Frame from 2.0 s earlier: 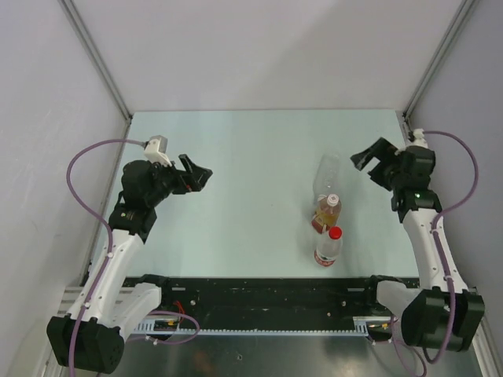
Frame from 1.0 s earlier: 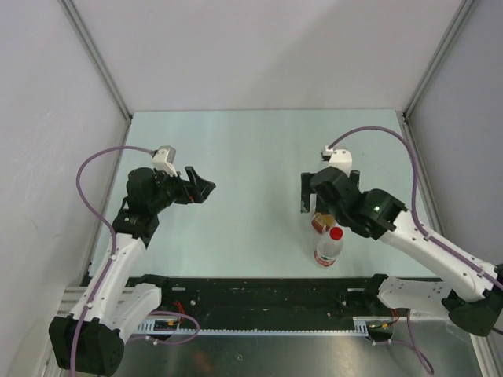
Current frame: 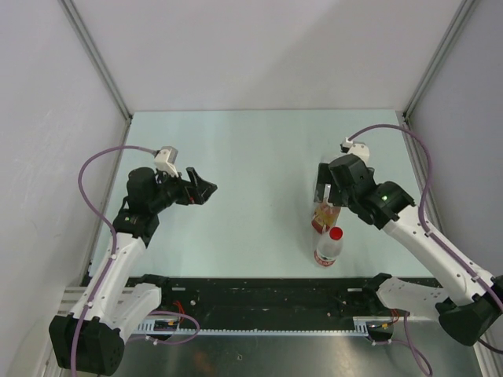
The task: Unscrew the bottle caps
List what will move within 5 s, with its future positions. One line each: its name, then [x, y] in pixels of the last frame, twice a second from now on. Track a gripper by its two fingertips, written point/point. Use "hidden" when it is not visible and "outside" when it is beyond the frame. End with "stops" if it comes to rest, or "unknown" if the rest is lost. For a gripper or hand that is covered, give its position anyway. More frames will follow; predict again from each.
amber tea bottle: [326, 214] [323, 212] [310, 208] [296, 204] [271, 208] [272, 209] [273, 210] [273, 208] [268, 202] [248, 188] [232, 187]
white bottle cap: hidden hidden hidden hidden [299, 188] [299, 188] [300, 187] [299, 185] [290, 178] [266, 163] [250, 164]
robot's left gripper: [194, 184]/[215, 186] [194, 185]/[215, 186] [195, 186]/[216, 187] [202, 180]/[220, 187] [230, 191]/[238, 209] [255, 207]/[260, 227] [261, 211]/[266, 228] [266, 212]/[269, 226] [256, 208]/[263, 222] [230, 197]/[244, 208] [211, 194]/[227, 207]
robot's right gripper: [319, 191]/[349, 194] [324, 194]/[336, 195] [326, 191]/[333, 192] [306, 181]/[312, 181] [289, 181]/[293, 180] [289, 181]/[292, 181] [290, 180]/[293, 180] [293, 177]/[296, 178] [303, 159]/[314, 162] [300, 156]/[315, 160] [268, 165]/[284, 170]

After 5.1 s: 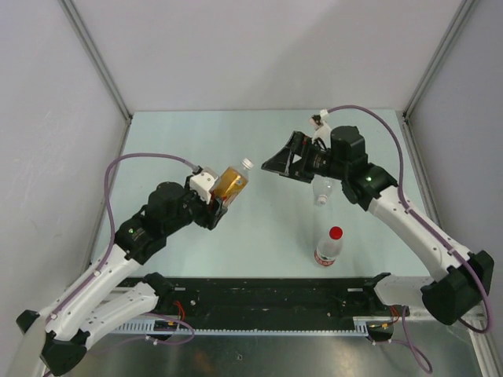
amber tea bottle: [229, 187] [242, 201] [248, 206] [250, 208] [251, 210] [250, 209] [252, 208] [260, 216] [268, 233] [267, 235] [259, 215]
white bottle cap: [247, 164] [265, 181] [272, 189] [274, 192] [276, 194] [275, 193] [277, 192] [286, 197] [296, 211] [295, 213] [283, 192]
robot's left gripper: [211, 196]/[226, 208] [223, 206]/[237, 221] [228, 210]/[241, 226] [231, 212]/[243, 228] [230, 213]/[242, 229] [229, 213]/[241, 229] [233, 212]/[245, 229] [247, 220]/[254, 238] [259, 241]/[258, 261] [261, 240]/[259, 260] [247, 220]/[255, 238]
robot's right gripper: [263, 166]/[279, 172] [267, 167]/[282, 175] [272, 180]/[283, 186] [274, 187]/[279, 190] [272, 190]/[278, 193] [273, 191]/[275, 192] [274, 188]/[277, 188] [285, 193]/[287, 191] [298, 214]/[297, 207] [297, 212]/[297, 205] [295, 195]/[301, 173]

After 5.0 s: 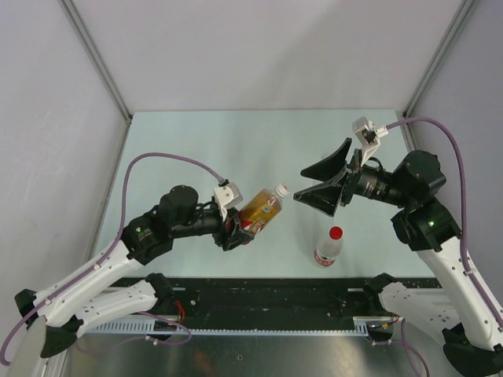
amber tea bottle: [259, 213] [248, 201] [245, 198] [249, 205] [250, 207] [250, 207] [251, 207] [253, 208] [259, 224] [267, 240] [264, 238]
white bottle cap: [281, 190] [270, 181] [265, 180] [270, 190] [272, 192] [272, 192] [274, 192] [278, 192] [283, 203] [290, 214] [286, 213]
robot's left gripper: [245, 218]/[254, 236] [228, 204]/[242, 220] [220, 203]/[234, 220] [225, 210]/[237, 227] [225, 211]/[237, 228] [224, 210]/[237, 227] [226, 208]/[238, 226] [236, 213]/[247, 232] [247, 226]/[254, 247] [263, 248]/[262, 269] [261, 244]/[261, 265]
robot's right gripper: [295, 193]/[301, 172] [284, 169]/[297, 165] [276, 172]/[292, 179] [270, 183]/[281, 189] [267, 189]/[275, 193] [268, 189]/[273, 192] [269, 186]/[273, 188] [275, 188]/[279, 187] [281, 201]/[282, 195] [288, 217]/[286, 208] [286, 217]/[285, 199]

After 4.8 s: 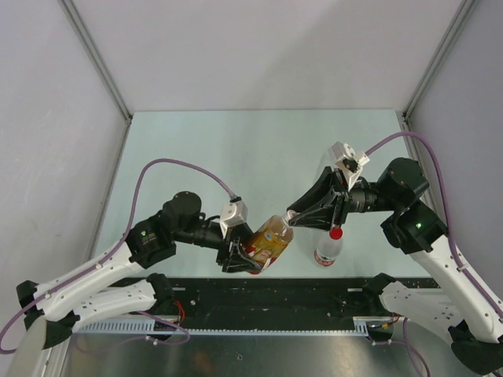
amber tea bottle: [267, 243] [258, 226] [248, 207] [249, 200] [247, 202] [247, 205] [247, 206] [248, 207] [251, 208] [257, 218] [266, 238]
white bottle cap: [291, 218] [277, 202] [267, 183] [269, 181] [266, 185] [266, 190] [268, 192] [269, 192] [271, 193] [279, 200] [287, 214]
robot's left gripper: [263, 248]/[262, 269] [253, 230]/[258, 251] [239, 209]/[250, 228] [231, 206]/[244, 223] [224, 208]/[238, 223] [222, 210]/[235, 226] [223, 211]/[236, 227] [224, 212]/[237, 228] [228, 212]/[241, 229] [243, 223]/[253, 242] [260, 243]/[262, 263]
robot's right gripper: [287, 217]/[286, 208] [283, 210]/[287, 183] [279, 198]/[289, 176] [278, 178]/[291, 166] [267, 177]/[283, 178] [265, 184]/[277, 188] [263, 188]/[270, 190] [266, 187]/[270, 189] [269, 187]/[272, 187] [277, 196]/[280, 192] [286, 212]/[286, 205]

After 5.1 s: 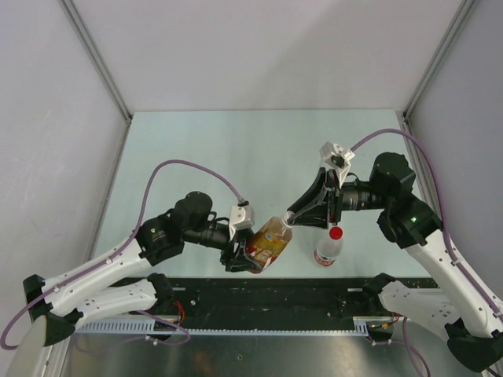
amber tea bottle: [268, 243] [269, 250] [268, 244] [266, 239] [263, 235] [259, 226] [253, 213] [248, 205] [244, 205] stops
white bottle cap: [289, 218] [291, 225] [290, 218] [289, 216] [288, 213] [284, 205] [277, 192] [269, 187] [264, 188] stops
robot's left gripper: [263, 249]/[263, 269] [264, 255]/[259, 275] [264, 248]/[262, 269] [259, 243]/[258, 264] [256, 238]/[256, 259] [252, 230]/[255, 250] [243, 216]/[251, 235] [231, 213]/[243, 229] [224, 212]/[236, 228] stops
robot's right gripper: [287, 217]/[287, 209] [290, 225]/[288, 216] [289, 219]/[288, 200] [287, 215]/[289, 194] [289, 213]/[293, 193] [288, 210]/[294, 185] [287, 200]/[294, 175] [273, 177]/[285, 168] [266, 179]/[279, 181] [263, 187]/[272, 190] [264, 189]/[265, 189]

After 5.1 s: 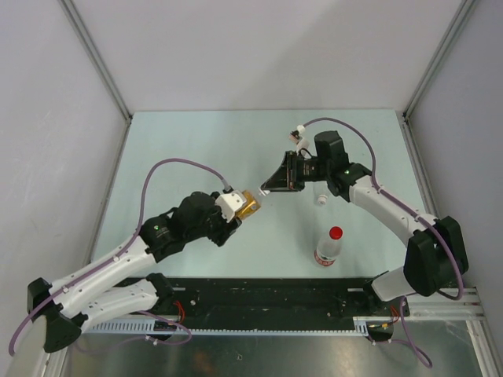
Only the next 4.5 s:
amber tea bottle: [244, 207] [252, 214] [261, 221] [266, 241] [266, 240] [265, 237] [261, 228] [253, 215] [249, 210] [248, 208]
white bottle cap: [265, 191] [273, 194] [282, 197] [290, 216] [291, 217] [291, 215] [297, 233] [304, 266] [291, 279] [288, 282]
robot's left gripper: [223, 215]/[235, 230] [235, 213]/[246, 230] [253, 229]/[257, 249] [262, 248]/[256, 268] [262, 247]/[256, 267] [261, 241]/[256, 262] [254, 234]/[254, 254] [242, 220]/[249, 239] [237, 214]/[246, 232] [236, 214]/[246, 232]
robot's right gripper: [264, 188]/[265, 189] [271, 184]/[273, 183] [283, 196]/[283, 191] [292, 215]/[290, 208] [292, 216]/[290, 209] [294, 214]/[292, 207] [297, 202]/[298, 175] [289, 185]/[296, 164] [284, 186]/[293, 166] [273, 189]/[282, 172]

